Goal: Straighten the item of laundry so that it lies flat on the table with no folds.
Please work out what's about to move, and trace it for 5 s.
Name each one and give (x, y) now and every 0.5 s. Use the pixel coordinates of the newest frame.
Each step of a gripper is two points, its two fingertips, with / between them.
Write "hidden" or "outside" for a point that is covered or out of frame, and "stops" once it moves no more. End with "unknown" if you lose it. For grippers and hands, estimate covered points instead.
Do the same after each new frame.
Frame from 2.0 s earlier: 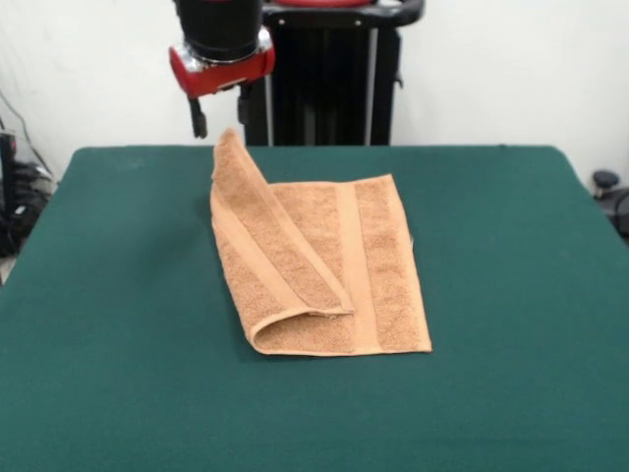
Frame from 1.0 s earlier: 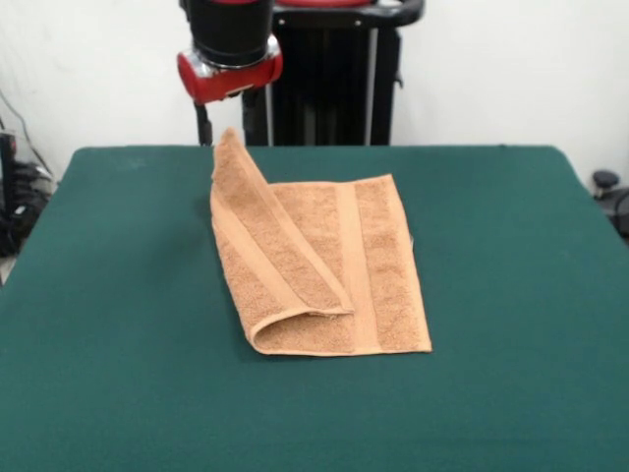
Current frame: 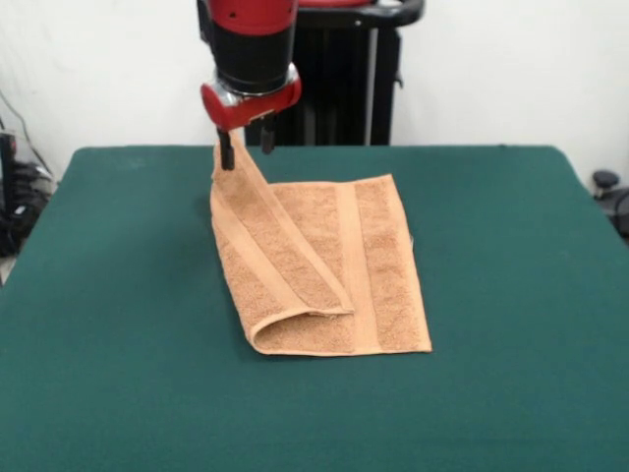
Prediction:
gripper: (268, 150)/(240, 162) (270, 156)/(243, 169) (269, 155)/(242, 168) (267, 152)/(240, 165) (259, 152)/(233, 164) (255, 149)/(230, 161) (255, 146)/(230, 158) (252, 144)/(227, 155) (234, 146)/(234, 146) (230, 152)/(230, 152) (233, 164)/(233, 164)

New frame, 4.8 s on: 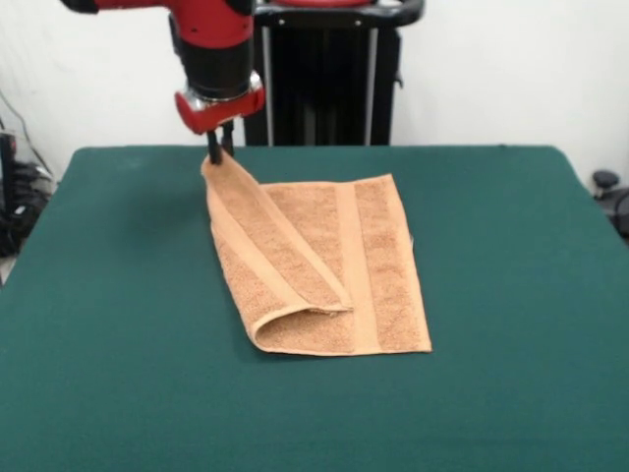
gripper: (229, 157)/(229, 157) (243, 177)/(243, 177) (240, 178)/(240, 178) (216, 171)/(216, 171) (196, 162)/(196, 162) (198, 162)/(198, 162) (203, 178)/(203, 178) (206, 182)/(206, 182) (206, 182)/(206, 182) (199, 180)/(199, 180) (175, 169)/(175, 169)

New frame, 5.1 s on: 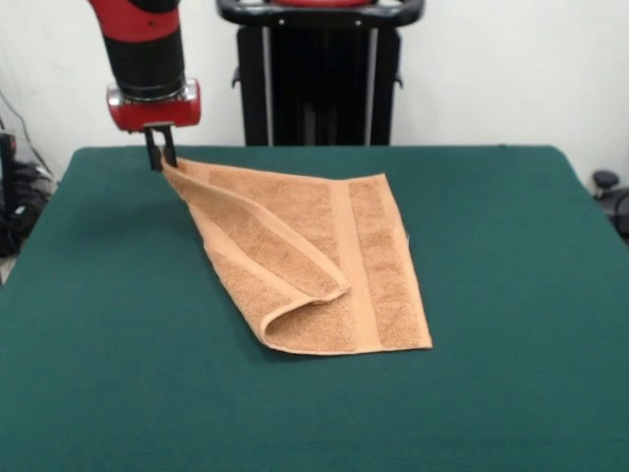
orange towel: (305, 255) (302, 254) (301, 254) (301, 254) (302, 254) (301, 253) (301, 253) (300, 252) (295, 250) (286, 250) (287, 251)
gripper: (172, 167)/(172, 167) (166, 162)/(166, 162) (164, 162)/(164, 162) (166, 162)/(166, 162) (173, 162)/(173, 162) (174, 155)/(174, 155) (175, 149)/(175, 149) (173, 145)/(173, 145) (159, 144)/(159, 144) (147, 147)/(147, 147) (157, 156)/(157, 156)

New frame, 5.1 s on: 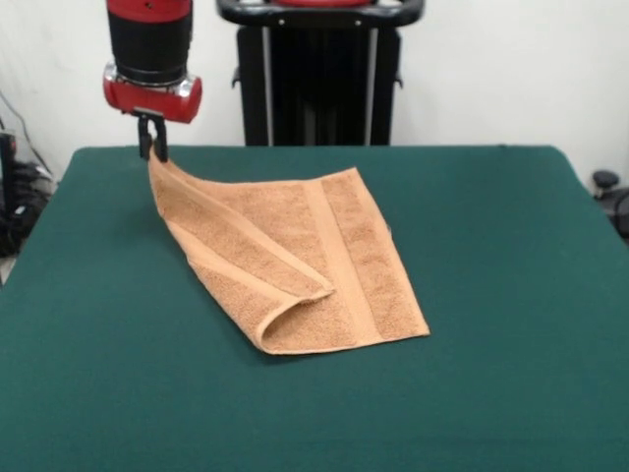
gripper: (158, 158)/(158, 158) (161, 162)/(161, 162) (158, 161)/(158, 161) (145, 157)/(145, 157) (142, 157)/(142, 157) (157, 168)/(138, 164) (170, 174)/(141, 167) (164, 171)/(135, 164) (152, 155)/(119, 147) (175, 149)/(139, 141) (176, 156)/(139, 149)

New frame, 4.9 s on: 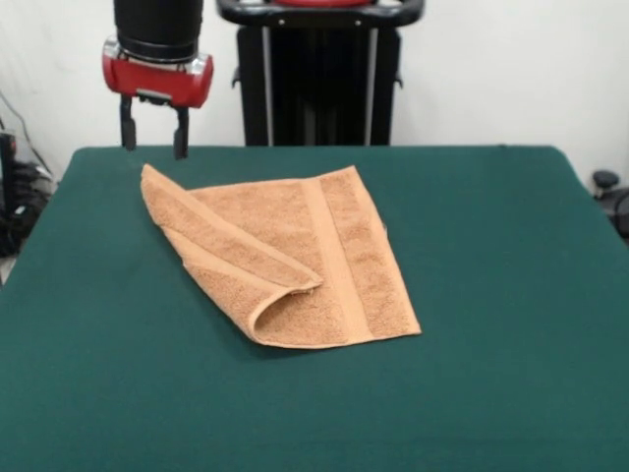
gripper: (178, 153)/(142, 146) (187, 173)/(149, 166) (229, 189)/(189, 184) (243, 194)/(203, 189) (243, 209)/(203, 204) (278, 232)/(240, 229) (302, 236)/(265, 233) (301, 231)/(264, 227) (293, 232)/(255, 227) (293, 256)/(255, 251) (294, 268)/(258, 263)

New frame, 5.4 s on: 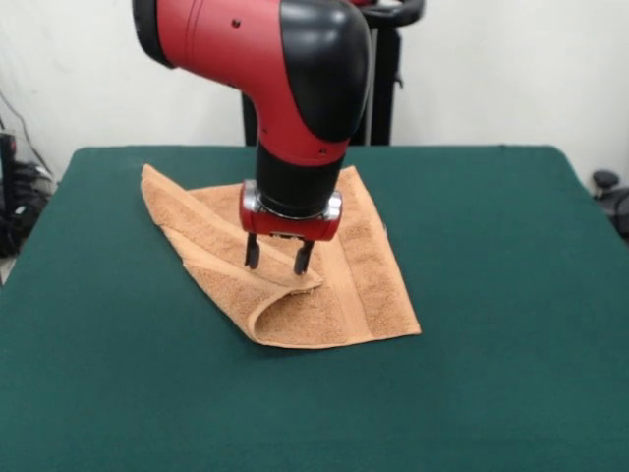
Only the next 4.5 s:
gripper: (295, 270)/(260, 265) (299, 274)/(264, 269) (302, 284)/(266, 279) (304, 285)/(268, 280) (308, 288)/(272, 283) (315, 293)/(279, 289) (317, 295)/(281, 290) (295, 288)/(259, 282) (287, 286)/(251, 279) (280, 283)/(243, 275)

